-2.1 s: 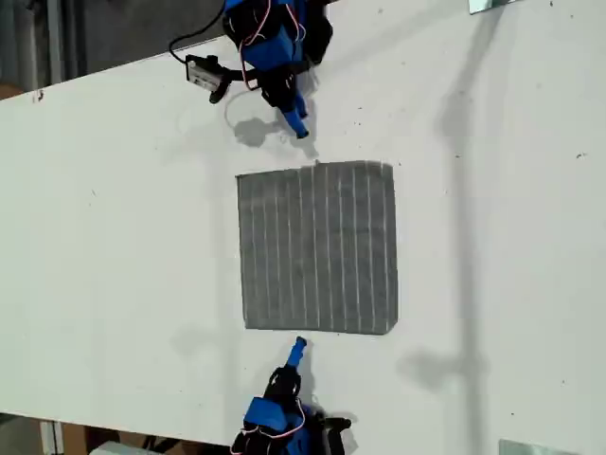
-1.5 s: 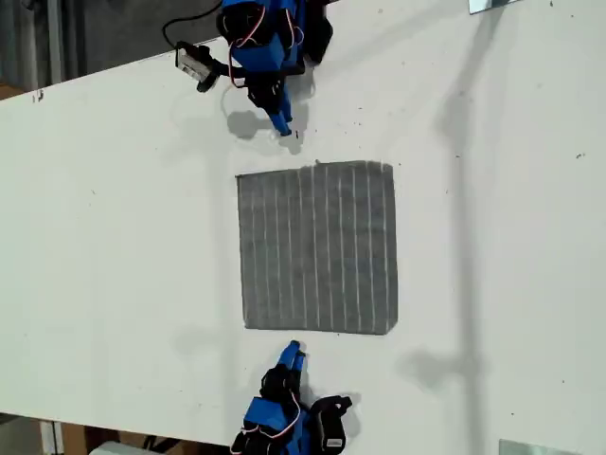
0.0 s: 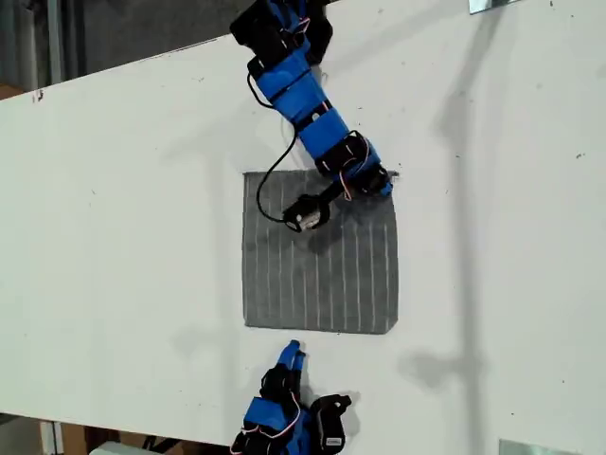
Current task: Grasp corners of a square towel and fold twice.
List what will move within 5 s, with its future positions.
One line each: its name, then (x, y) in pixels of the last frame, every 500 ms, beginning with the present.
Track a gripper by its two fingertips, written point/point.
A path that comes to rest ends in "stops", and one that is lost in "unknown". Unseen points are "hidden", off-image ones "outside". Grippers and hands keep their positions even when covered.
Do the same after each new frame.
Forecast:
gray striped towel: (320, 251) (320, 250) (320, 251) (322, 253) (322, 253) (328, 253) (329, 254) (320, 253) (310, 252) (293, 257) (278, 248)
robot's left gripper: (303, 351)/(300, 344) (311, 352)/(310, 343) (370, 336)/(374, 323) (381, 330)/(386, 318) (391, 337)/(396, 325) (402, 318)/(409, 306) (405, 306)/(405, 305) (399, 298)/(399, 298) (359, 291)/(359, 291) (295, 302)/(296, 302) (271, 306)/(271, 306)
robot's right gripper: (375, 183)/(368, 176) (375, 184)/(374, 184) (376, 185)/(376, 185) (386, 194)/(386, 194) (387, 194)/(387, 194) (388, 194)/(388, 194) (388, 194)/(388, 194) (382, 192)/(382, 192) (346, 203)/(346, 203) (280, 205)/(280, 205) (242, 195)/(242, 195)

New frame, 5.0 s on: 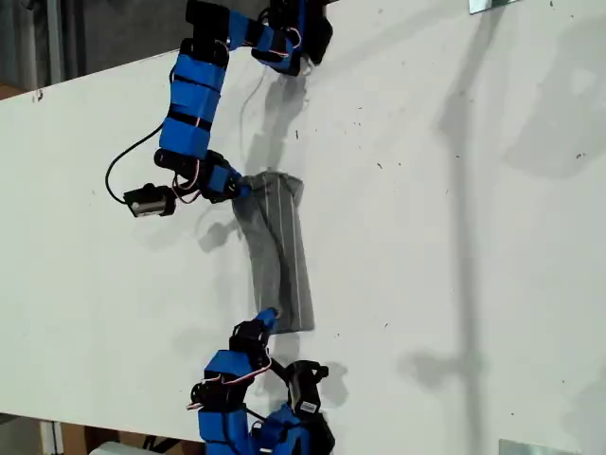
gray striped towel: (278, 248) (277, 255) (282, 256) (282, 256) (282, 256) (283, 255) (281, 237) (278, 212) (280, 215) (281, 219) (281, 225)
robot's left gripper: (271, 306)/(271, 306) (258, 318)/(258, 318) (272, 326)/(272, 325) (292, 318)/(292, 318) (304, 313)/(303, 309) (300, 324)/(299, 311) (297, 338)/(295, 327) (298, 339)/(296, 327) (285, 349)/(281, 337) (271, 354)/(267, 342) (269, 354)/(264, 343)
robot's right gripper: (242, 195)/(242, 195) (262, 196)/(262, 196) (288, 188)/(288, 188) (285, 188)/(285, 188) (285, 185)/(279, 175) (264, 168)/(247, 134) (270, 164)/(258, 137) (274, 139)/(274, 139) (266, 132)/(265, 131) (257, 191)/(256, 190) (269, 222)/(268, 221)

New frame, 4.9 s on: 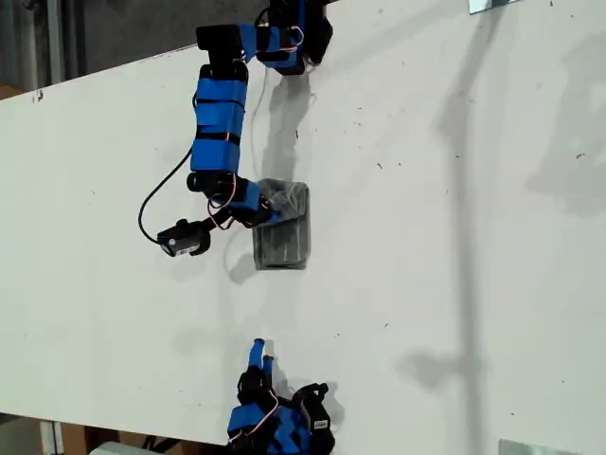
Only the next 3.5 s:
robot's left gripper: (269, 354)/(264, 343) (269, 354)/(264, 343) (268, 354)/(264, 342) (268, 354)/(264, 342) (276, 348)/(273, 338) (290, 347)/(290, 339) stops
robot's right gripper: (268, 220)/(268, 220) (266, 229)/(256, 215) (255, 241)/(244, 227) (250, 218)/(240, 201) (301, 159)/(298, 138) (294, 137)/(296, 118) (291, 122)/(293, 111) (291, 122)/(293, 111)

